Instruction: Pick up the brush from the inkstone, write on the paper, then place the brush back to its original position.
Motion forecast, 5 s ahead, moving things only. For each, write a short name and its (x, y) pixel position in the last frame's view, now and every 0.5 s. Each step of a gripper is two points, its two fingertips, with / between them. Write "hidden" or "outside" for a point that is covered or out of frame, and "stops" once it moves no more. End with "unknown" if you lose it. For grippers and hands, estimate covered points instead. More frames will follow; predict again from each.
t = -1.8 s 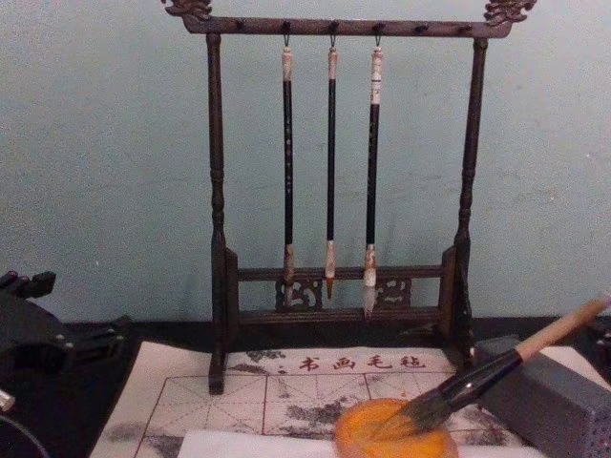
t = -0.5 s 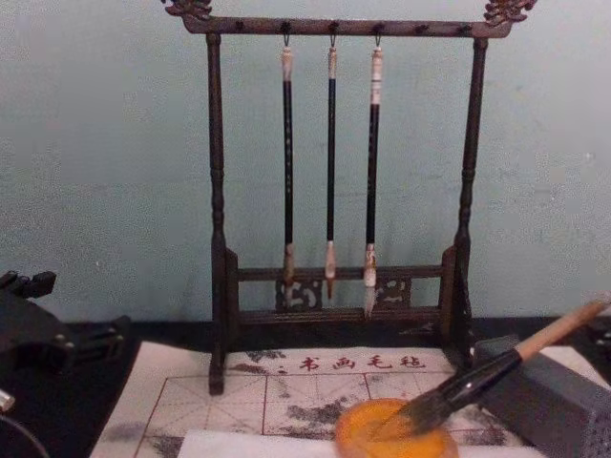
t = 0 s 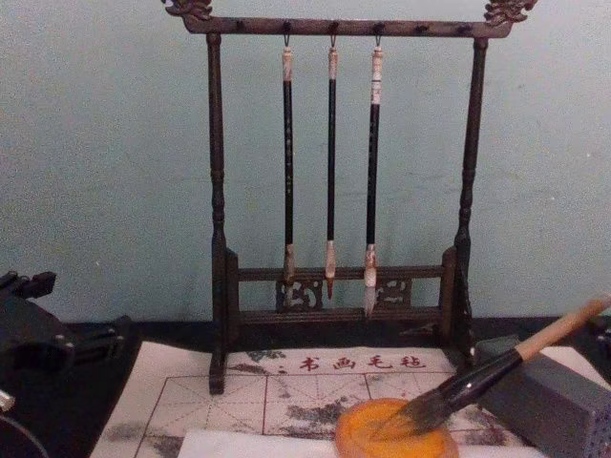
right gripper: outside outside outside (579, 309)/(605, 347) (569, 294)/(596, 341) (562, 287)/(592, 336) (558, 281)/(590, 333) (564, 278)/(596, 329) stops

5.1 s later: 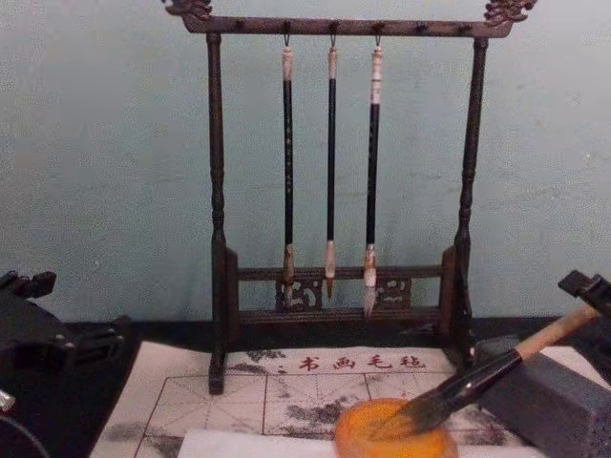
large calligraphy brush with wooden handle: (487, 374) (487, 374) (487, 374) (487, 374) (501, 349) (514, 316) (521, 314) (526, 320) stops
right gripper: (564, 281)/(595, 330) (568, 292)/(589, 324) (573, 301)/(585, 320) (573, 301)/(585, 320) (593, 278)/(604, 297) (607, 238)/(609, 257) (605, 220)/(609, 237) (599, 209)/(609, 223) (598, 205)/(609, 218) (599, 202)/(609, 216) (599, 200)/(609, 213)

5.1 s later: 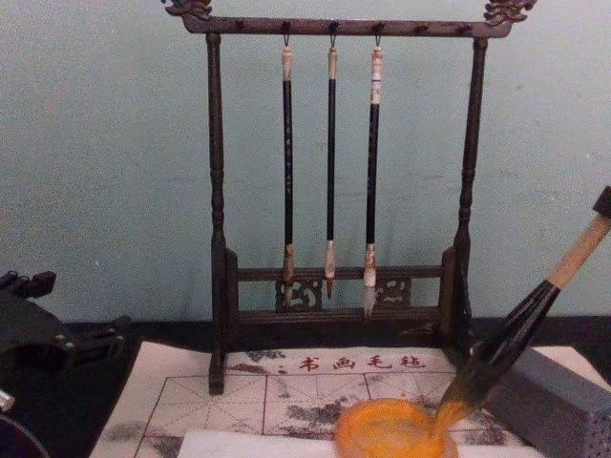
large calligraphy brush with wooden handle: (526, 319) (525, 352) (525, 385) (530, 419) (543, 451) (546, 456) (556, 456) hidden hidden hidden hidden
right gripper: (600, 199)/(609, 213) (597, 219)/(609, 233) (594, 238)/(608, 253) (597, 262)/(608, 277) (609, 291)/(609, 305) (609, 313)/(609, 327) (609, 329)/(609, 343) outside outside outside outside

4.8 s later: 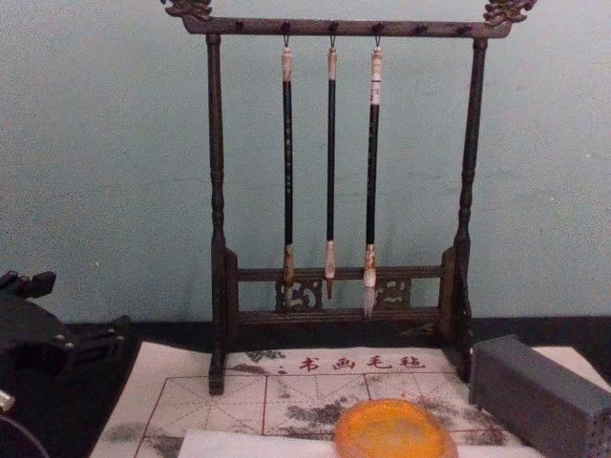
large calligraphy brush with wooden handle: hidden hidden (587, 349) (550, 336) (511, 333) (495, 346) (486, 357) (482, 366) (480, 374) stops
right gripper: outside outside outside outside (599, 239)/(607, 257) (581, 256)/(593, 274) (570, 271)/(583, 289) (566, 284)/(579, 302) (564, 296)/(576, 314) (566, 301)/(579, 319) (566, 300)/(579, 320)

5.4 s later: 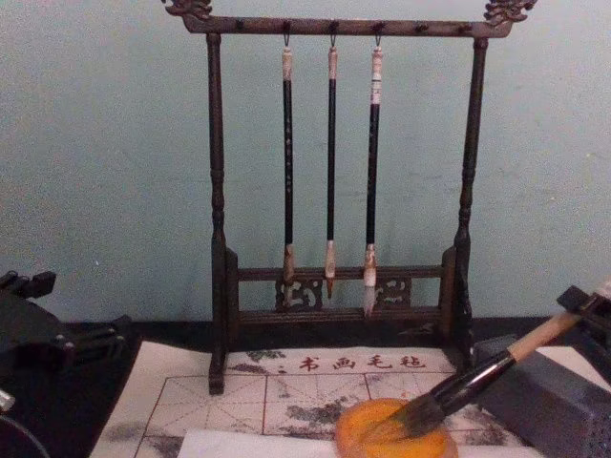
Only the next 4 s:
right gripper: (563, 297)/(581, 323) (560, 290)/(585, 328) (557, 284)/(588, 332) (567, 286)/(598, 338) (585, 295)/(609, 344) outside outside outside outside

